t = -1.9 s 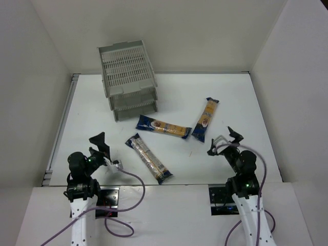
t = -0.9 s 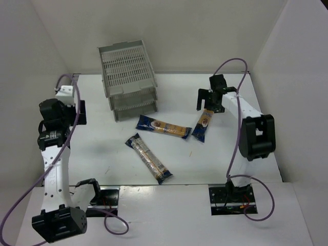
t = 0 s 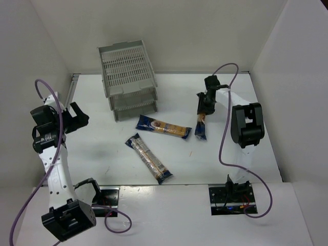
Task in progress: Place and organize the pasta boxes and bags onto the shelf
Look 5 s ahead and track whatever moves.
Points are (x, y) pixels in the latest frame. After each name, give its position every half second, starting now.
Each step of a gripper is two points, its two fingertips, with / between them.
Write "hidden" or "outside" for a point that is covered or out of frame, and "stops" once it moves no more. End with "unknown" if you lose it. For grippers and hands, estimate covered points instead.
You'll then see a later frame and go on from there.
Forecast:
blue and yellow spaghetti bag: (201, 116) (190, 74) (177, 62) (171, 58) (168, 59) (163, 59) (145, 54) (133, 59) (124, 60) (123, 61) (127, 66)
robot's left gripper: (71, 123)/(87, 116) (105, 92)/(119, 97) (161, 85)/(164, 88) (167, 77)/(171, 80) (168, 75)/(172, 77) (173, 78)/(175, 79) (162, 75)/(164, 74) (138, 75)/(142, 73) (127, 72)/(132, 69) (124, 72)/(135, 66) (102, 53)/(118, 48)
robot's right gripper: (198, 113)/(204, 114) (185, 71)/(189, 72) (170, 53)/(173, 54) (163, 56)/(166, 57) (161, 56)/(163, 58) (155, 57)/(157, 58) (160, 46)/(169, 52) (177, 43)/(187, 48) (180, 50)/(191, 55) (180, 52)/(191, 58) (177, 86)/(192, 79)

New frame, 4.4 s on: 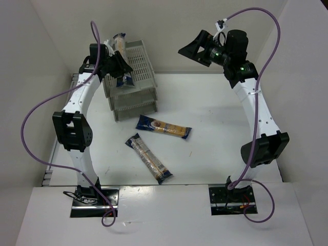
blue and yellow spaghetti bag: (122, 60) (126, 65) stops
blue and yellow spaghetti bag: (163, 127) (163, 127) (163, 127) (163, 126) (161, 128) (156, 134) (155, 129) (155, 118) (148, 105) (147, 103) (143, 99)
robot's left gripper: (127, 72)/(132, 69) (109, 60)/(124, 54) (73, 58)/(96, 57) (72, 81)/(94, 80) (73, 84)/(95, 83) (72, 86)/(93, 84) (71, 85)/(91, 83) stops
robot's right gripper: (180, 51)/(191, 56) (183, 70)/(198, 68) (168, 132)/(174, 116) (170, 136)/(173, 121) (168, 134)/(169, 129) (158, 136)/(160, 132) (164, 139)/(166, 135) (158, 118)/(161, 117) (150, 104)/(153, 104) (150, 102)/(154, 102) (148, 96)/(152, 98)

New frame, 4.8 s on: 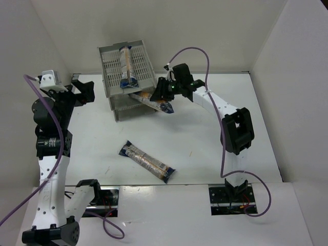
blue and yellow spaghetti bag: (145, 99) (140, 98) (137, 96) (137, 95) (136, 94) (132, 90) (125, 86) (122, 84) stops
robot's left gripper: (72, 84)/(92, 81) (76, 83)/(95, 80) (134, 103)/(145, 115) (150, 98)/(158, 112) (142, 95)/(151, 107) (135, 93)/(141, 100) (121, 90)/(131, 99) (116, 82)/(131, 93) (75, 92)/(97, 91) (66, 115)/(84, 108) (70, 117)/(87, 111)
robot's right gripper: (150, 99)/(154, 100) (141, 97)/(145, 99) (139, 97)/(143, 99) (139, 96)/(143, 99) (139, 94)/(143, 97) (138, 93)/(145, 98) (139, 93)/(148, 99) (145, 98)/(156, 99) (143, 152)/(148, 136) (153, 162)/(156, 146) (148, 171)/(150, 154)

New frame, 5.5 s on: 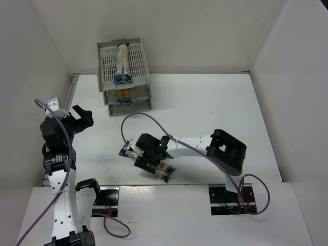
spaghetti bag with white label: (147, 162) (142, 151) (140, 139) (146, 126) (143, 115) (136, 106) (139, 106) (143, 106) (144, 107) (141, 107) (139, 114)
robot's left gripper: (73, 117)/(90, 111) (72, 116)/(89, 110) (65, 111)/(83, 104) (66, 110)/(83, 103) (66, 108)/(83, 101) (66, 108)/(83, 101) (66, 108)/(83, 101) (65, 107)/(83, 101) (66, 109)/(83, 102) stops
robot's right gripper: (149, 170)/(155, 155) (144, 164)/(146, 158) (143, 142)/(146, 138) (146, 129)/(150, 127) (142, 116)/(147, 115) (137, 111)/(143, 110) (141, 109)/(147, 109) (152, 105)/(159, 105) (150, 115)/(156, 115) (140, 112)/(146, 112) (133, 119)/(148, 115)

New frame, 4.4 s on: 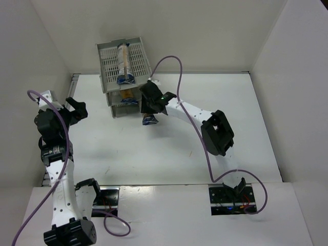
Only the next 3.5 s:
spaghetti bag with white label: (141, 105) (140, 112) (138, 119) (135, 113) (131, 104) (127, 94) stops
robot's right gripper: (142, 111)/(148, 111) (135, 117)/(145, 116) (146, 127)/(146, 127) (146, 141)/(146, 141) (131, 114)/(131, 114) (129, 111)/(129, 111) (148, 133)/(148, 115) (234, 127)/(245, 112)

